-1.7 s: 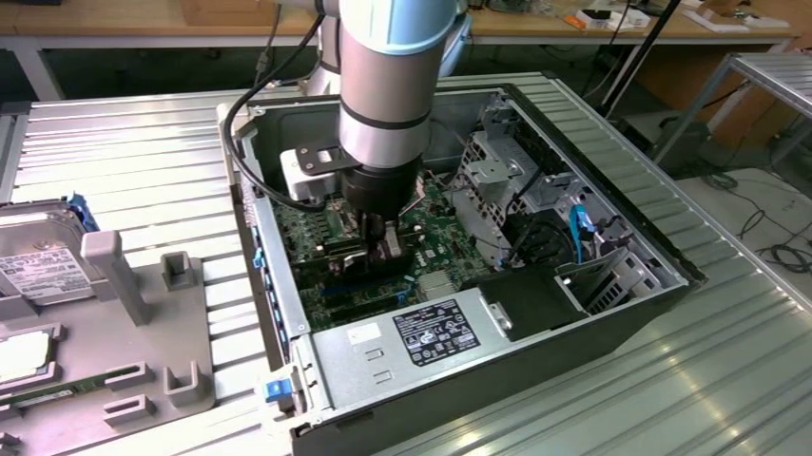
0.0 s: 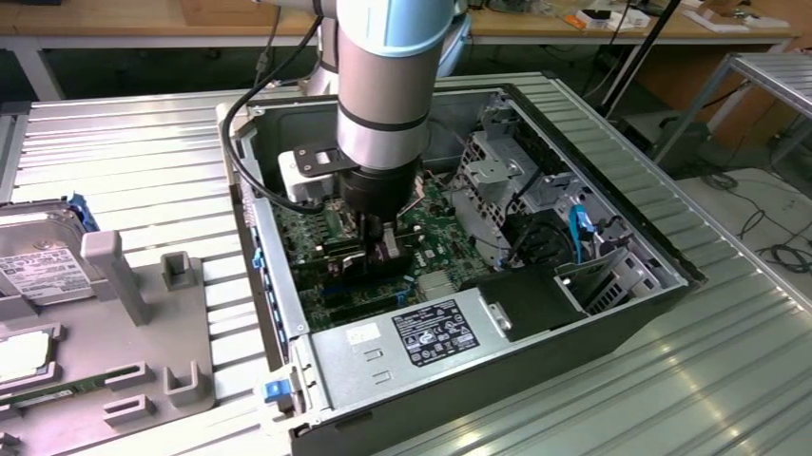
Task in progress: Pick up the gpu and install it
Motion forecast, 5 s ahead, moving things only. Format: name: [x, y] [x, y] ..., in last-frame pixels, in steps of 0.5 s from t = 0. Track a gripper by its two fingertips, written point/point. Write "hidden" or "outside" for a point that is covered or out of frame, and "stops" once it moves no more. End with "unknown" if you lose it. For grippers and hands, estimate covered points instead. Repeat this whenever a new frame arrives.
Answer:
gripper: [363, 256]/[367, 267] [363, 256]/[367, 267] [362, 256]/[367, 268] [361, 251]/[369, 270] [363, 239]/[371, 258] [363, 233]/[372, 253] [365, 237]/[370, 250] [367, 243]/[368, 243] stops

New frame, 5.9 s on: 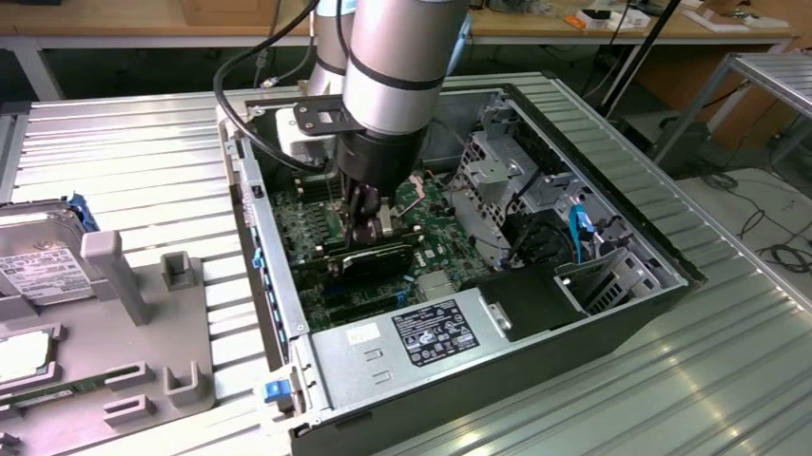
gripper: [354, 242]/[354, 243] [353, 248]/[353, 248] [355, 251]/[355, 252] [355, 255]/[355, 255] stops

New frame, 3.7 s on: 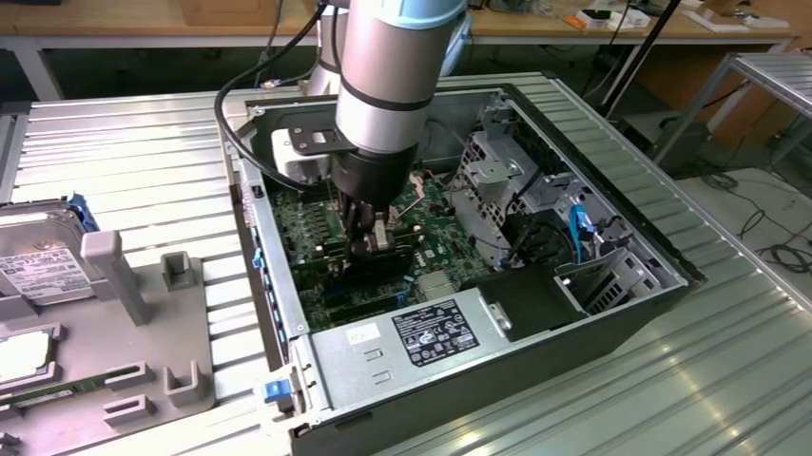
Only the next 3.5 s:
gripper: [350, 259]/[350, 260] [350, 260]/[350, 260] [350, 259]/[350, 260] [348, 254]/[349, 254] [348, 247]/[348, 248] [348, 240]/[348, 241] [348, 234]/[348, 234] [348, 234]/[348, 234]

